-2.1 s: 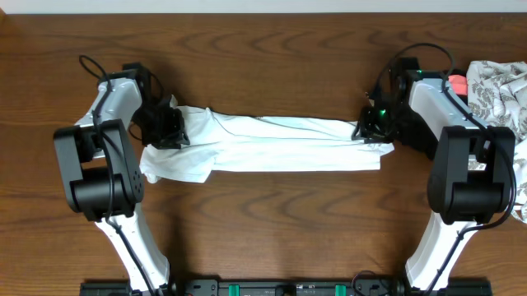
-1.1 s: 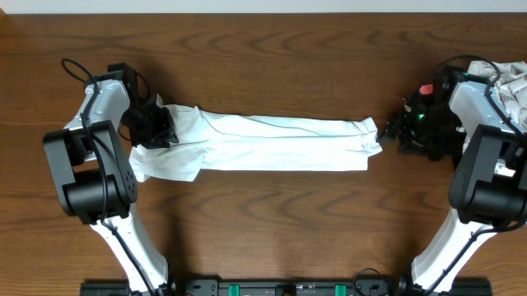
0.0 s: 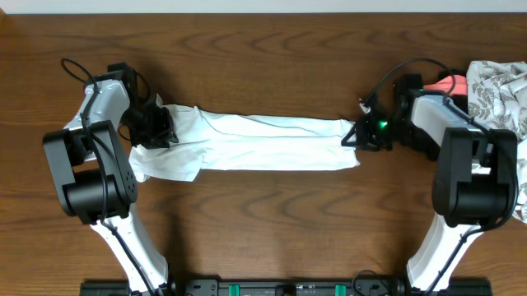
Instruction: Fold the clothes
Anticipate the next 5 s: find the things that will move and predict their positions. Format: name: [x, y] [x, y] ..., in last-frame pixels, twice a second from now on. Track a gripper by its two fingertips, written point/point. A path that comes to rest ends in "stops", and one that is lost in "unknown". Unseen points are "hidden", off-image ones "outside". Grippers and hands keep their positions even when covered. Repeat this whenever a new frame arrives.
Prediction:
white T-shirt with green print: [240, 143] [250, 141] [268, 138] [259, 136] [251, 136] [249, 136] [249, 136] [249, 136] [244, 139] [237, 142] [236, 142]
robot's left gripper: [168, 142]/[175, 139] [173, 140]/[182, 136] [168, 126]/[178, 121] [168, 127]/[178, 123] [174, 128]/[185, 125] [178, 128]/[188, 125] [178, 128]/[188, 125] [177, 128]/[188, 124] [177, 128]/[188, 124] [177, 128]/[189, 124] [172, 130]/[191, 123]
robot's right gripper: [343, 143]/[348, 144] [354, 139]/[355, 139] [378, 130]/[380, 130] [341, 119]/[344, 118] [311, 124]/[316, 123] [276, 127]/[294, 124] [281, 123]/[300, 120] [299, 111]/[306, 111] [277, 132]/[283, 130] [276, 133]/[285, 131] [288, 132]/[299, 130]

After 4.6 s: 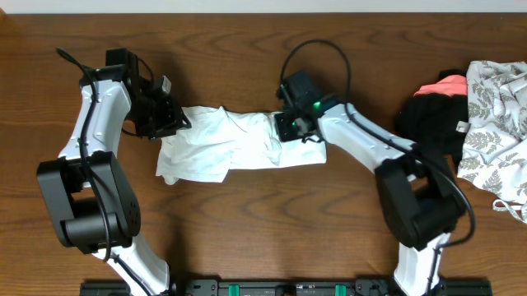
white T-shirt with green print: [236, 142] [236, 142] [236, 142] [236, 142] [236, 143] [207, 141] [172, 137] [161, 133] [181, 129] [194, 125] [194, 127]
robot's left gripper: [176, 129]/[190, 124] [169, 131]/[190, 124] [152, 132]/[177, 123] [159, 144]/[181, 134] [176, 143]/[176, 143] [145, 135]/[146, 135] [97, 133]/[98, 132] [99, 112]/[100, 112] [176, 102]/[177, 102] [197, 119]/[201, 119] [202, 127]/[217, 129]
robot's right gripper: [281, 129]/[291, 127] [287, 137]/[298, 135] [287, 141]/[297, 139] [287, 141]/[297, 139] [287, 141]/[298, 139] [285, 117]/[307, 113] [333, 108]/[356, 109] [347, 112]/[369, 114] [348, 114]/[369, 116] stops

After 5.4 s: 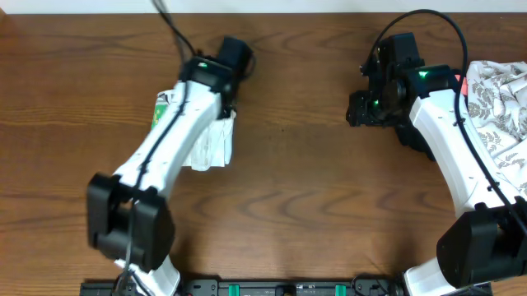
white T-shirt with green print: [194, 127] [194, 129] [208, 129] [217, 128] [217, 128] [217, 128] [217, 128] [217, 128] [218, 129] [222, 131] [226, 132]
robot's left gripper: [188, 105]/[203, 106] [164, 96]/[179, 94] [232, 118]/[244, 117] [238, 135]/[254, 134] [217, 121]/[233, 121] [214, 132]/[232, 136] [214, 130]/[232, 138] [221, 137]/[225, 140] [227, 138]/[230, 139] [258, 154]/[273, 163] [236, 134]/[252, 142]

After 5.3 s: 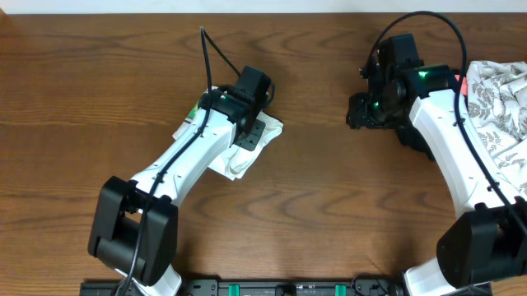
robot's left gripper: [234, 128]/[251, 136] [235, 151]/[249, 158] [246, 177]/[261, 184] [232, 145]/[248, 152] [133, 120]/[156, 111] [94, 132]/[118, 115] stops
robot's right gripper: [348, 119]/[370, 120] [348, 119]/[370, 120] [348, 119]/[370, 120] [333, 115]/[338, 115] [226, 94]/[228, 92] [198, 116]/[200, 115] [199, 136]/[205, 135] [190, 124]/[194, 122] [211, 167]/[219, 167] [217, 172]/[226, 170] [200, 181]/[205, 180]

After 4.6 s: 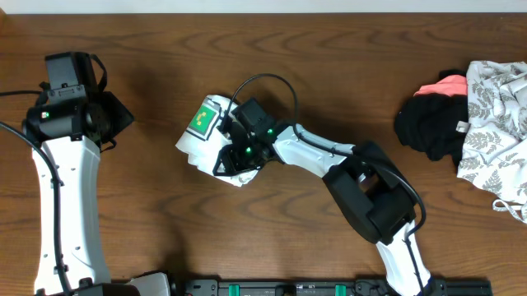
robot's left gripper: [97, 132]/[120, 114] [97, 132]/[120, 114] [97, 132]/[120, 114] [97, 132]/[120, 114] [96, 132]/[120, 114] [96, 132]/[120, 114] [96, 132]/[120, 114] [96, 132]/[120, 114] [100, 126]/[124, 110] [140, 118]/[167, 109] [174, 152]/[195, 138]
robot's right gripper: [213, 173]/[223, 171] [202, 184]/[207, 183] [209, 193]/[217, 192] [206, 192]/[213, 191] [211, 193]/[216, 193] [196, 166]/[193, 160] [238, 117]/[242, 122] [236, 131]/[242, 133] [235, 133]/[240, 135] [256, 119]/[265, 121] [313, 144]/[331, 141]

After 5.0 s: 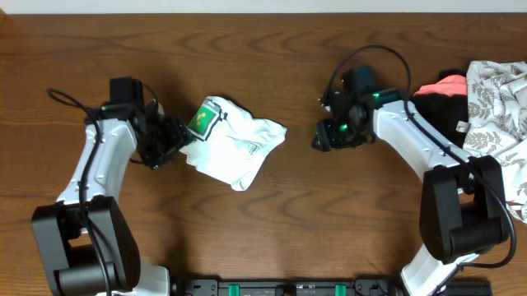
white T-shirt with green print: [231, 142] [231, 142] [236, 142] [235, 141] [232, 134] [224, 118] [168, 97] [99, 105] [92, 126] [97, 133] [102, 141]
robot's left gripper: [174, 152]/[195, 138] [190, 168]/[209, 154] [208, 159]/[227, 148] [207, 159]/[224, 144] [219, 144]/[226, 137] [222, 129]/[223, 128] [154, 92]/[154, 92] [85, 102]/[85, 101] [81, 135]/[81, 135] [88, 140]/[86, 119] [83, 132]/[82, 117]
robot's right gripper: [313, 144]/[331, 141] [305, 136]/[322, 128] [292, 127]/[310, 116] [284, 124]/[303, 110] [285, 136]/[303, 122] [301, 135]/[320, 122] [328, 122]/[352, 109] [329, 124]/[352, 111] [329, 124]/[352, 111] stops

